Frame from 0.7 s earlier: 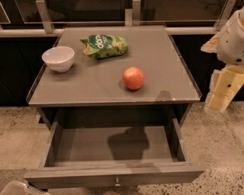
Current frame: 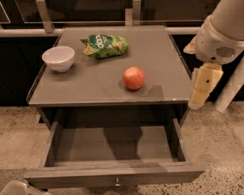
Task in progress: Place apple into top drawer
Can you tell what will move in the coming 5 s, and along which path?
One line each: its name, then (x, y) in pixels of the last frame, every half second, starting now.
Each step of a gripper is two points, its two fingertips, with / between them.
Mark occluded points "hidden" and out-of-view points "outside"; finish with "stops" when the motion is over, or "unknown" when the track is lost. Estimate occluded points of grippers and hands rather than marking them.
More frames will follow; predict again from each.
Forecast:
red apple: (134, 78) (134, 78) (131, 84) (131, 85) (131, 85) (131, 85) (132, 87) (136, 99) (141, 111) (148, 122) (160, 132)
robot gripper with yellow fingers: (194, 106)/(185, 51) (167, 104)/(160, 58) (142, 105)/(137, 66) (142, 107)/(138, 68) (142, 107)/(138, 70) (141, 104)/(138, 74) (139, 99)/(138, 82) (144, 111)/(143, 93) (149, 123)/(147, 105) (155, 134)/(153, 116) (165, 143)/(163, 126)

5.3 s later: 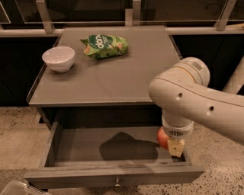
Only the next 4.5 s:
red apple: (169, 138) (172, 130) (173, 128) (171, 133) (161, 148) (156, 151) (142, 160) (141, 153) (141, 150) (141, 151)
robot gripper with yellow fingers: (172, 149)/(170, 133) (175, 140)/(173, 124) (176, 137)/(175, 122) (173, 143)/(172, 128) (164, 159)/(162, 142) (160, 162)/(159, 145) (147, 170)/(146, 153) (146, 163)/(145, 146) (146, 160)/(145, 144) (146, 161)/(145, 144)

